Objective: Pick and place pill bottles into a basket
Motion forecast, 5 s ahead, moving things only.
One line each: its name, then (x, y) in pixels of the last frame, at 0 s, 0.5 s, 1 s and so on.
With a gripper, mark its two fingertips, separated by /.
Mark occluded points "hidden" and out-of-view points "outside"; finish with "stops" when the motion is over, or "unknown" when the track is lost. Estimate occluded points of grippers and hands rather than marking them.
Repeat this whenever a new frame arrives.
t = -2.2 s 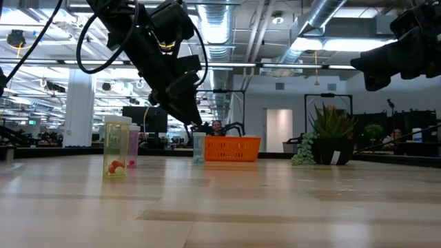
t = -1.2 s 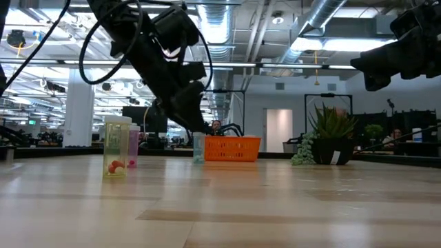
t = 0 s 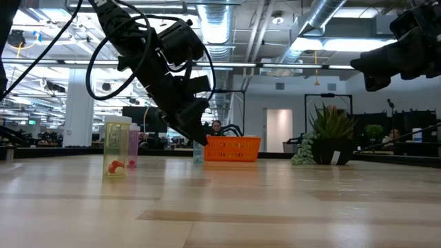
teal pill bottle: (199, 147) (208, 129) (216, 114) (217, 133) (215, 145) (215, 147) hidden hidden hidden hidden hidden
robot's left gripper: (201, 142)/(206, 144) (211, 93)/(215, 93) (219, 109)/(223, 109) (217, 125)/(221, 125) (216, 139)/(221, 139) (217, 138)/(222, 138) (218, 127)/(226, 128) (196, 81)/(200, 78) (138, 86)/(136, 82) (125, 108)/(120, 108) (123, 127)/(118, 130)

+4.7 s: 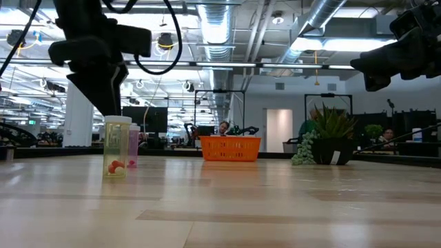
pink pill bottle: (132, 147) (132, 147) (132, 147) (155, 130) (208, 95) (222, 104) (230, 121) (232, 135) (231, 143) (233, 146) (234, 147)
robot's left gripper: (120, 119)/(114, 121) (131, 130)/(126, 132) (138, 134)/(134, 136) (146, 132)/(146, 133) (214, 79)/(218, 78) (216, 87)/(219, 86) (233, 112)/(235, 113) (233, 129)/(235, 130) (230, 139)/(232, 141) (231, 136)/(233, 138) (235, 135)/(238, 137)

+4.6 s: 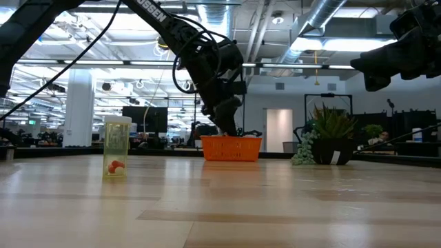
yellow pill bottle: (116, 147) (116, 147) (116, 147) (116, 147) (116, 147) (116, 147) (116, 147) (116, 147) (118, 147) (145, 142) (187, 132)
robot's left gripper: (233, 136)/(235, 137) (234, 135)/(238, 137) (230, 92)/(233, 93) (178, 72)/(175, 64) (143, 53)/(137, 35) (125, 98)/(113, 80) (125, 122)/(114, 111) (132, 125)/(122, 119) (129, 148)/(118, 145) (145, 144)/(141, 144) (198, 128)/(201, 129)

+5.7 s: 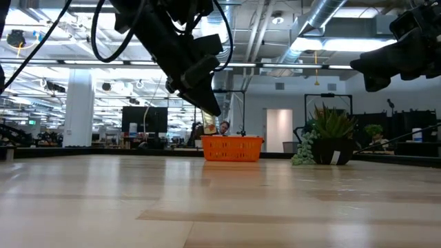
yellow pill bottle: (208, 116) (208, 112) (206, 95) (216, 97) (220, 120) (216, 130) (217, 143) (218, 147) stops
robot's left gripper: (215, 113)/(218, 113) (215, 110)/(218, 111) (212, 93)/(215, 93) (221, 95)/(224, 93) (224, 118)/(227, 117) (218, 128)/(222, 128) (223, 137)/(226, 137) (224, 136)/(227, 137) (222, 135)/(227, 136) (222, 64)/(225, 60) (174, 32)/(168, 23)

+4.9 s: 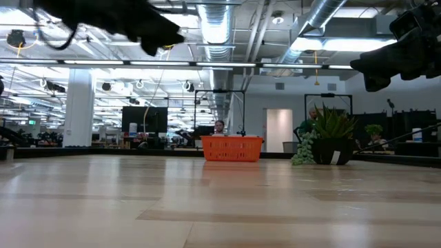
robot's left gripper: (186, 39)/(183, 31) (129, 13)/(112, 0) (102, 19)/(79, 7) (100, 41)/(78, 30) (92, 31)/(68, 19) (97, 33)/(77, 21) (109, 53)/(96, 44) stops

